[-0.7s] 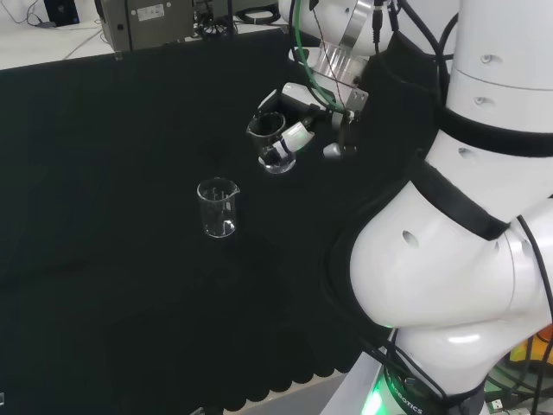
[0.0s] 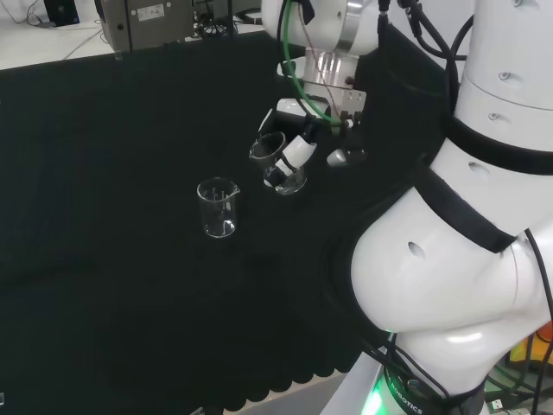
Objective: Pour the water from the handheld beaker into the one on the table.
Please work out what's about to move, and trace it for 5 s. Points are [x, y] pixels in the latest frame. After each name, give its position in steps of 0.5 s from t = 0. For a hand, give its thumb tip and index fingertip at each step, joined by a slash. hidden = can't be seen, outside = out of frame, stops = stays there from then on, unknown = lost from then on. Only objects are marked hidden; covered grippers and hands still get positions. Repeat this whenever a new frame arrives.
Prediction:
clear glass beaker: [278, 163] [272, 166] [267, 170] [262, 174] [259, 176] [259, 175] [256, 173] [255, 171] [254, 170] [251, 168] [249, 167]
white and black robot hand: [270, 182]/[261, 140] [263, 185]/[251, 147] [257, 189]/[241, 154] [253, 194]/[234, 160] [250, 195]/[232, 162] [249, 195]/[231, 163] [248, 195]/[230, 163] [247, 195]/[228, 163] [246, 195]/[227, 163] [243, 193]/[224, 162] [241, 192]/[223, 161]

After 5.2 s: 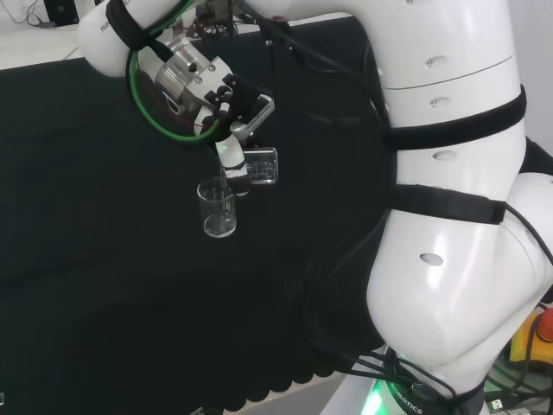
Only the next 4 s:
clear glass beaker: [249, 166] [248, 165] [248, 165] [247, 166] [245, 166] [244, 165] [247, 162] [255, 159] [263, 154]
white and black robot hand: [241, 192]/[223, 161] [240, 191]/[222, 160] [240, 191]/[222, 160] [239, 192]/[221, 161] [238, 192]/[219, 161] [236, 191]/[218, 160] [239, 188]/[221, 157] [248, 186]/[229, 153] [255, 181]/[238, 147]

